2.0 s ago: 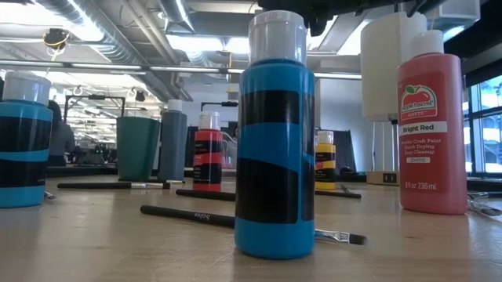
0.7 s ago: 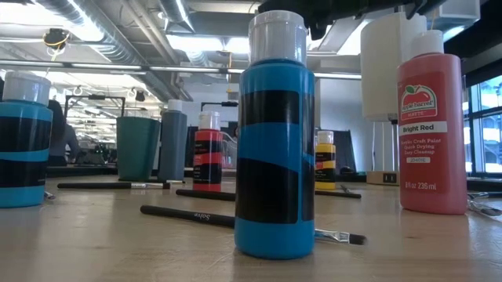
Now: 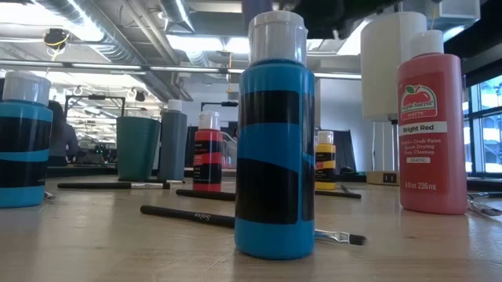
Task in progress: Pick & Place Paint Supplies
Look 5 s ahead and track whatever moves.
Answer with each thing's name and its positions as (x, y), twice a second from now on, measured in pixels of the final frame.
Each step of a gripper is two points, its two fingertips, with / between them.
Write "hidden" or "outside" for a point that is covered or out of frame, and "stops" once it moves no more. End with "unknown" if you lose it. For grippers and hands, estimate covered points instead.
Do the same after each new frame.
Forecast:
purple paint bottle: (257, 1) (232, 20) (247, 56) (241, 74) (237, 87) (234, 99) (230, 110) (230, 112) (232, 111) (234, 115) (234, 120)
robot's left gripper: outside outside (254, 33)/(257, 30) (248, 49)/(251, 46) (242, 59)/(245, 57) (235, 75)/(239, 74) (236, 87)/(240, 85) (237, 84)/(240, 82) (239, 79)/(242, 77) (239, 79)/(242, 77) (241, 92)/(244, 91)
robot's right gripper: (275, 30)/(287, 38) (297, 53)/(308, 50) (307, 56)/(315, 52) (313, 61)/(320, 54) (313, 61)/(320, 55) (312, 60)/(319, 54) (313, 61)/(319, 55) (313, 62)/(319, 56) (310, 65)/(317, 60) stops

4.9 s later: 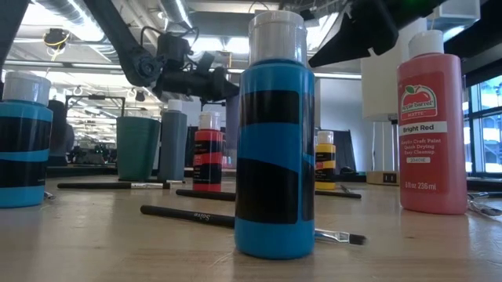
purple paint bottle: (235, 119) (233, 124) (234, 133) (234, 142) (234, 146) stops
robot's left gripper: (241, 92)/(244, 90) (241, 95)/(244, 94) (242, 106)/(245, 105) (243, 115)/(246, 114) (245, 115)/(248, 114) (246, 117)/(249, 116) stops

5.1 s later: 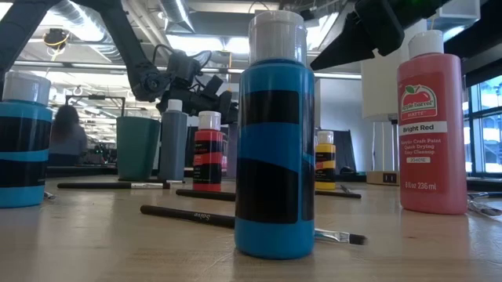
robot's left gripper: (245, 120)/(249, 117) (245, 120)/(249, 117) (243, 119)/(249, 116) (238, 116)/(243, 112) (236, 83)/(240, 76) (209, 31)/(210, 21) (169, 11)/outside outside outside (143, 40)/(129, 19) (162, 94)/(155, 87)
robot's right gripper: (311, 68)/(316, 63) (311, 67)/(316, 63) (310, 66)/(316, 63) (311, 67)/(316, 63) (311, 67)/(316, 64) (309, 59)/(314, 54) (289, 15)/(296, 26) outside/(295, 10) (310, 3)/(303, 21) (320, 3)/(308, 29) (333, 14)/(316, 40)

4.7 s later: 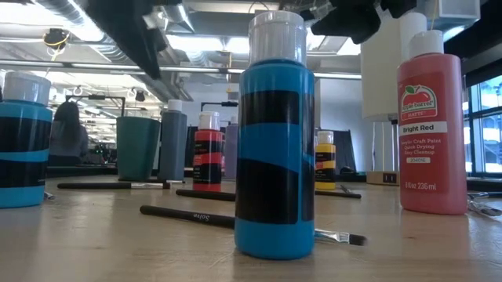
large red paint bottle: (431, 127) (431, 127) (427, 127) (422, 128) stops
robot's left gripper: (156, 74)/(146, 62) (164, 98)/(158, 91) (158, 104)/(152, 97) (156, 122)/(150, 115) (164, 128)/(165, 122) (159, 162)/(157, 162) (167, 169)/(168, 169) (166, 169)/(169, 168) (162, 176)/(168, 176) (160, 188)/(167, 190) (155, 189)/(161, 191)
robot's right gripper: (328, 1)/(311, 31) (340, 28)/(317, 43) (318, 51)/(310, 50) (316, 21)/(305, 27) outside outside outside outside outside outside outside

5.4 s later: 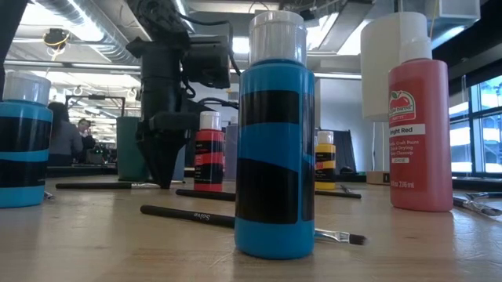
black paintbrush: (113, 186) (112, 186) (112, 184) (116, 177) (136, 153) (162, 84) (162, 27) (155, 33) (140, 63) (144, 78) (143, 100)
robot's left gripper: (157, 189)/(161, 191) (158, 190)/(159, 191) (158, 190)/(158, 190) (162, 178)/(162, 178) (174, 149)/(174, 149) (205, 70)/(205, 70) outside outside (138, 32)/(138, 32) (142, 48)/(142, 48) (147, 71)/(147, 71)
robot's right gripper: outside outside outside outside outside outside outside outside outside/(334, 2) outside/(331, 8) outside/(330, 7)

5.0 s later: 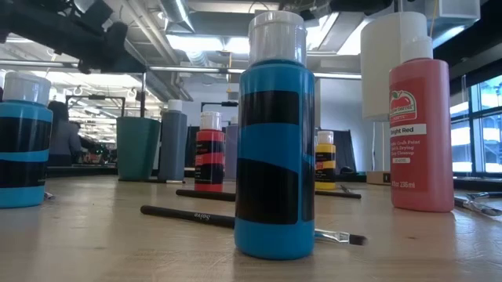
black paintbrush: (143, 100) (147, 110) (147, 114) (147, 121) (143, 140) hidden hidden hidden hidden hidden hidden
robot's left gripper: (147, 71)/(147, 71) (151, 81)/(151, 81) (150, 82)/(150, 82) (150, 85)/(150, 85) (148, 90)/(149, 89) (147, 81)/(153, 77) (153, 47)/(158, 37) (156, 19)/(154, 1) (156, 13)/outside stops
robot's right gripper: outside/(330, 7) outside/(330, 7) outside/(330, 10) (347, 6)/(327, 20) (348, 7)/(328, 21) (348, 7)/(328, 21) (350, 11)/(329, 24) outside/(332, 9) (323, 17)/(325, 27) (314, 51)/(326, 68) (314, 65)/(330, 79)

